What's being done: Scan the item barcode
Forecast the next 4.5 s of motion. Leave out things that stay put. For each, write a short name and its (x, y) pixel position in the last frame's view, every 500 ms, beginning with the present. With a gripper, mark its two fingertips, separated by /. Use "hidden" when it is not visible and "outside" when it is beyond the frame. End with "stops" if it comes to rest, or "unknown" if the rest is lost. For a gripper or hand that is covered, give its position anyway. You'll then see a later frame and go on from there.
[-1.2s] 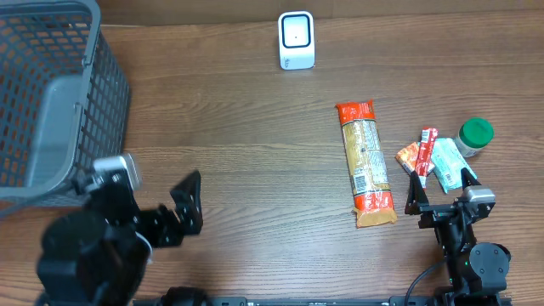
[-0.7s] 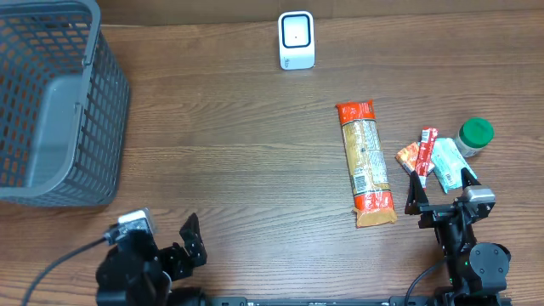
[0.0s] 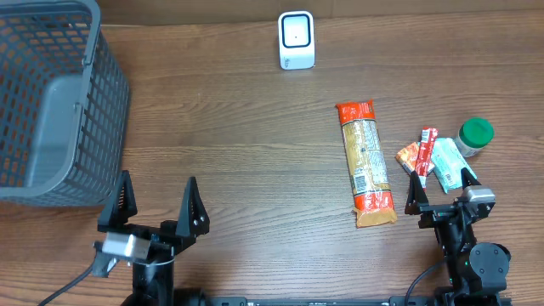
robot's left gripper: (130, 169)/(187, 176) (158, 165)/(206, 170) (173, 176)/(215, 175) (174, 179)/(217, 180) stops

